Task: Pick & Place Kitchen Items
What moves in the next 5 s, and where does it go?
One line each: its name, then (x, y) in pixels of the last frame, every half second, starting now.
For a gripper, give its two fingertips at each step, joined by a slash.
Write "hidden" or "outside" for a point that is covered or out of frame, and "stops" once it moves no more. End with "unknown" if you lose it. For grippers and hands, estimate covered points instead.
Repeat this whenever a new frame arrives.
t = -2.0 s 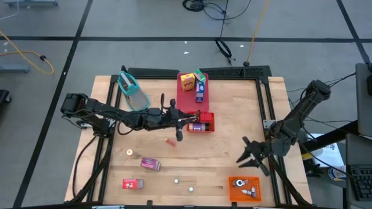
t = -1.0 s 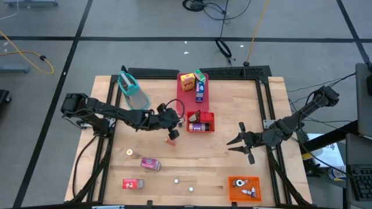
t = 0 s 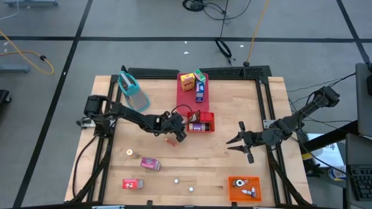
small bottle with white cap: hidden hidden hidden hidden hidden (202, 126) (212, 130) (216, 131) stops
robot's left gripper: (181, 123)/(185, 128) (179, 123)/(183, 127) (180, 126)/(181, 127) (173, 123)/(174, 124) (190, 125)/(190, 128) (200, 125)/(201, 128) (212, 130)/(212, 132) (215, 131)/(215, 133) (215, 131)/(215, 134) (215, 131)/(215, 134) (212, 130)/(212, 135)
robot's right gripper: (227, 148)/(227, 144) (227, 148)/(226, 144) (227, 148)/(226, 144) (227, 148)/(226, 143) (224, 138)/(223, 133) (223, 133)/(223, 129) (220, 132)/(220, 127) (217, 132)/(217, 126) (215, 132)/(215, 126) (215, 131)/(215, 128) (215, 132)/(215, 129)

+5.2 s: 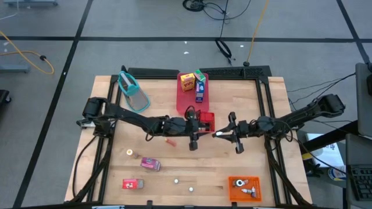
small bottle with white cap: (217, 134) (231, 158) (243, 175) (249, 179) (247, 182) stops
robot's left gripper: (208, 127)/(208, 133) (202, 127)/(203, 133) (201, 127)/(202, 133) (201, 128)/(202, 133) (201, 127)/(202, 133) (199, 128)/(200, 134) (185, 132)/(185, 137) (172, 139)/(171, 144) stops
robot's right gripper: (217, 135)/(216, 133) (231, 161)/(230, 159) (244, 176)/(242, 175) (250, 182)/(249, 180) (251, 183)/(248, 180) (248, 182)/(245, 177) (243, 177)/(241, 172) (234, 167)/(232, 163) (229, 161)/(228, 156) stops

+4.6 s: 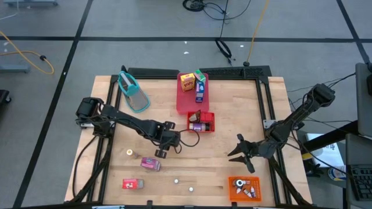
robot's left gripper: (172, 140)/(170, 144) (172, 140)/(171, 145) (174, 141)/(172, 146) (173, 141)/(172, 146) (173, 142)/(172, 145) (173, 143)/(173, 144) (182, 142)/(182, 142) (205, 137)/(205, 138) (215, 136)/(215, 138) stops
robot's right gripper: (229, 160)/(228, 156) (229, 160)/(228, 156) (229, 160)/(228, 156) (229, 161)/(228, 156) (229, 161)/(228, 156) (229, 161)/(228, 156) (229, 161)/(228, 156) (228, 162)/(226, 157) (225, 145)/(225, 140) (223, 141)/(222, 136) (220, 138)/(219, 133)

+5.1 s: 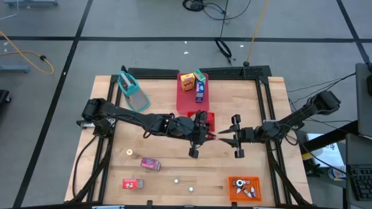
small salmon-pink tube: (213, 137) (212, 138) (212, 138) (212, 137) (212, 137) (213, 138) (219, 148) (231, 165) (241, 179) (245, 183) (245, 183)
robot's left gripper: (216, 136)/(215, 137) (216, 137)/(215, 138) (215, 137)/(215, 138) (215, 137)/(215, 138) (214, 136)/(214, 137) (210, 132)/(209, 136) (205, 129)/(204, 132) stops
robot's right gripper: (218, 138)/(218, 133) (216, 141)/(216, 136) (214, 141)/(213, 136) (214, 140)/(214, 136) (214, 139)/(213, 137) (215, 140)/(214, 138) (219, 146)/(219, 145) (234, 168)/(233, 167) (247, 181)/(245, 180) stops

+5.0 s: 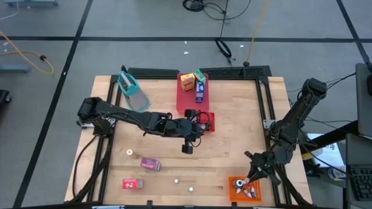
robot's left gripper: (204, 130)/(204, 133) (204, 130)/(204, 133) (201, 130)/(200, 133) (186, 149)/(185, 152) (174, 164)/(173, 167) (164, 170)/(164, 173) (160, 169)/(161, 174) (158, 161)/(158, 174) (156, 155)/(156, 168) (152, 155)/(152, 167) (150, 155)/(150, 166)
robot's right gripper: (249, 182)/(248, 181) (247, 180)/(245, 177) (246, 179)/(243, 174) (239, 172)/(237, 167) stops

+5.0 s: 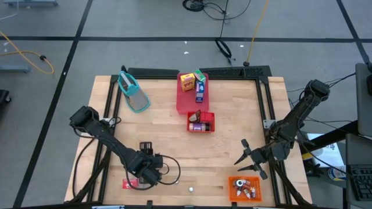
robot's left gripper: (150, 155)/(150, 166) (151, 156)/(151, 163) (156, 147)/(156, 153) (166, 126)/(166, 132) (175, 108)/(174, 114) (182, 92)/(182, 98) (185, 87)/(185, 93) (186, 86)/(187, 91) (186, 84)/(187, 90) (185, 80)/(187, 90) (177, 92)/(178, 102)

